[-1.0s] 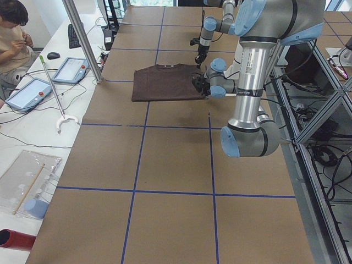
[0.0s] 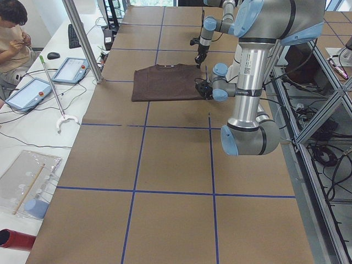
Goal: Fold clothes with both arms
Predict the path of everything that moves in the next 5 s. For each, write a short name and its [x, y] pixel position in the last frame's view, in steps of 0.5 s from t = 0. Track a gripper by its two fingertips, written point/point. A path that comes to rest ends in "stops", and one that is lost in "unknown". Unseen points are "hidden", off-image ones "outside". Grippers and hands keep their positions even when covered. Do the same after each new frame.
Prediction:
dark brown T-shirt: [168, 83] [173, 82] [177, 81] [180, 81] [177, 82] [174, 82] [173, 82] stops
robot's left gripper: [205, 99]/[202, 94] [204, 95]/[204, 94] [207, 80]/[207, 80] [201, 67]/[201, 67] [180, 74]/[180, 74] [170, 84]/[170, 84] [147, 94]/[146, 91] [144, 96]/[142, 85] [134, 110]/[136, 99] [115, 140]/[122, 130] [113, 164]/[122, 151]
robot's right gripper: [198, 68]/[198, 68] [198, 68]/[198, 67] [206, 62]/[206, 62] [204, 53]/[204, 53] [183, 57]/[183, 57] [168, 62]/[169, 62] [149, 70]/[152, 68] [140, 56]/[147, 53] [141, 32]/[147, 29] [147, 13]/[150, 8] [153, 6]/[153, 2]

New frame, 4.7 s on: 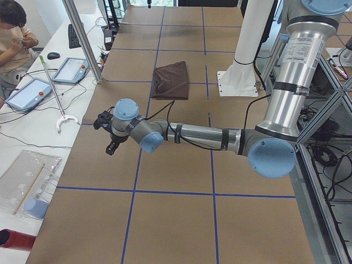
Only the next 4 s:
robot's left gripper: [112, 152]/[120, 141] [113, 170]/[124, 154] [124, 176]/[135, 160] [130, 171]/[140, 154] [132, 174]/[142, 157] [130, 178]/[139, 160] [126, 178]/[133, 160] [120, 168]/[128, 150] [116, 156]/[126, 139]
robot's right gripper: [150, 9]/[151, 4] [155, 5]/[155, 1] [157, 5]/[157, 1] stops

